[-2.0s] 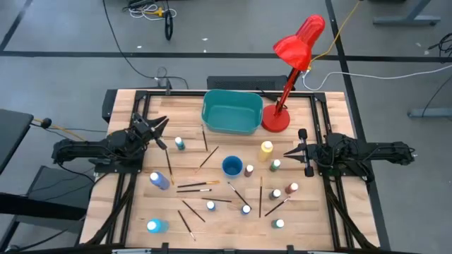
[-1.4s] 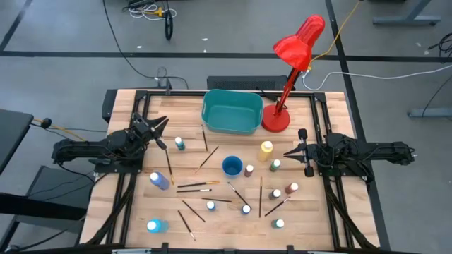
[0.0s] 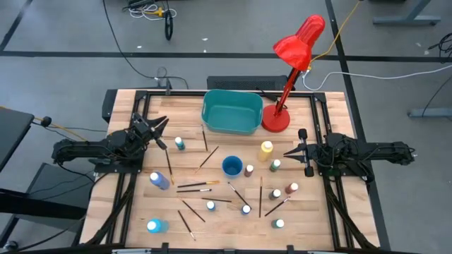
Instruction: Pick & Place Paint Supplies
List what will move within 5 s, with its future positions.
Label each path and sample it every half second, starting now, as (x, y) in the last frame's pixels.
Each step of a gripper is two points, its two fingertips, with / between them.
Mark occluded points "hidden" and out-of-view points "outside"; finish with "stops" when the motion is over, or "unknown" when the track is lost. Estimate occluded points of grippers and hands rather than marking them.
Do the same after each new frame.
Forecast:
robot's left gripper: (167, 117)/(169, 119) (167, 117)/(169, 119) (167, 117)/(169, 119) (167, 117)/(169, 119) (167, 116)/(169, 119) (166, 115)/(168, 118) (171, 122)/(172, 124) (171, 122)/(172, 125) (174, 129)/(175, 132) (175, 132)/(175, 135) (177, 134)/(178, 137)
robot's right gripper: (283, 156)/(283, 155) (283, 156)/(283, 155) (283, 156)/(283, 155) (283, 156)/(283, 155) (283, 156)/(283, 155) (283, 156)/(283, 155) (283, 156)/(283, 155) (283, 155)/(283, 154) (284, 154)/(283, 153) (301, 142)/(301, 140) (308, 112)/(309, 111)

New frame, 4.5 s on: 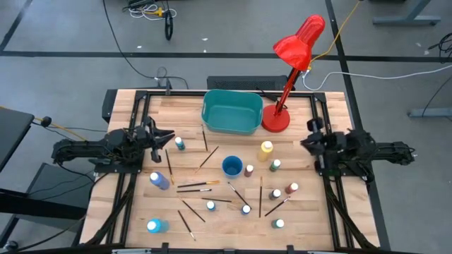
robot's left gripper: (175, 132)/(175, 135) (177, 134)/(178, 137) (177, 126)/(179, 135) (181, 128)/(184, 137) (180, 129)/(182, 139) (165, 165)/(161, 173) (162, 170)/(158, 178) (159, 181)/(152, 189) (159, 181)/(152, 188) (162, 175)/(157, 183) (159, 171)/(155, 180)
robot's right gripper: (301, 142)/(301, 140) (308, 112)/(309, 111) (297, 123)/(297, 122) (290, 131)/(292, 122) (278, 136)/(279, 124) (265, 138)/(266, 126) stops

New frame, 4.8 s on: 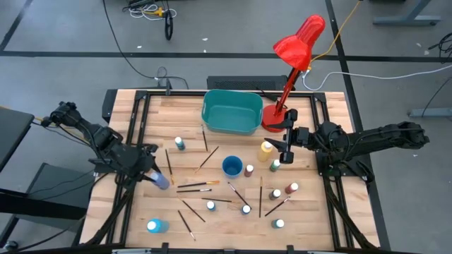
periwinkle blue paint bottle: (160, 181) (161, 180) (167, 174) (192, 148) (218, 122) (237, 110) (249, 108) (248, 107) (248, 106) (246, 105) (237, 102)
robot's left gripper: (161, 173)/(156, 181) (161, 171)/(158, 179) (163, 171)/(161, 177) (185, 146)/(184, 153) (220, 114)/(220, 120) (238, 105)/(239, 111) (246, 99)/(248, 104) (246, 101)/(248, 106) (247, 98)/(249, 104) (247, 97)/(249, 103) (233, 93)/(237, 98)

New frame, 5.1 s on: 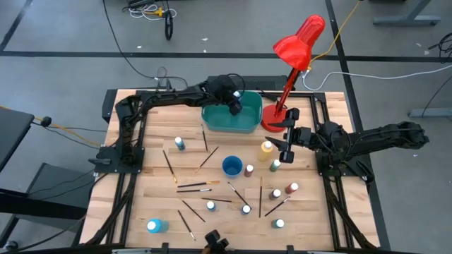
periwinkle blue paint bottle: (235, 101) hidden hidden (225, 102) stops
yellow paint bottle: (266, 152) (266, 152) (266, 152) (266, 152) (266, 152) (266, 152) (263, 151) (247, 127) (239, 110) (240, 107) (241, 105)
robot's left gripper: (232, 93)/(235, 98) (223, 94)/(227, 99) (221, 93)/(226, 99) (208, 84)/(214, 91) (194, 90)/(199, 98) (192, 100)/(196, 108) (192, 102)/(195, 111) (192, 103)/(196, 112) (192, 105)/(196, 114) stops
robot's right gripper: (265, 136)/(267, 124) (265, 137)/(267, 124) (265, 137)/(266, 125) (261, 142)/(262, 130) (261, 145)/(262, 136) (256, 149)/(257, 140) (255, 147)/(255, 143) (253, 117)/(255, 113) (227, 97)/(230, 94) (232, 92)/(235, 90) (236, 88)/(239, 87)

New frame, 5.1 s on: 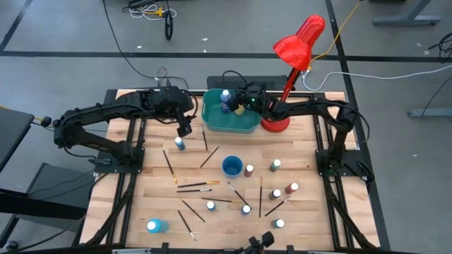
robot's left gripper: (193, 108)/(196, 116) (193, 107)/(196, 116) (192, 110)/(194, 119) (190, 131)/(191, 140) (181, 176)/(175, 185) (167, 196)/(157, 203) (153, 217)/(146, 220) (161, 219)/(153, 223) (156, 223)/(148, 226) (157, 225)/(148, 229) (162, 231)/(153, 234)
robot's right gripper: (235, 90)/(238, 88) (232, 90)/(236, 88) (231, 89)/(237, 85) (229, 99)/(235, 92) (225, 120)/(228, 112) (223, 124)/(227, 116) stops

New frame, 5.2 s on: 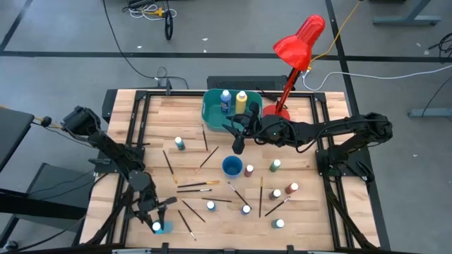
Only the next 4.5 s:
cyan paint bottle: (162, 227) (183, 208) (207, 159) (220, 113) (218, 104) (216, 102) stops
robot's left gripper: (162, 232)/(155, 234) (179, 213)/(174, 219) (208, 153)/(207, 161) (223, 103)/(225, 109) (220, 94)/(224, 98) (214, 88)/(219, 92) (215, 90)/(219, 93) (214, 89)/(220, 94) (212, 86)/(220, 92) (206, 95)/(212, 104)
robot's right gripper: (223, 125)/(226, 117) (222, 124)/(226, 117) (228, 131)/(231, 124) (251, 122)/(255, 116) (255, 120)/(260, 113) (254, 119)/(259, 112) (254, 119)/(259, 113) (254, 119)/(259, 113) (253, 122)/(257, 115) (250, 126)/(255, 120)

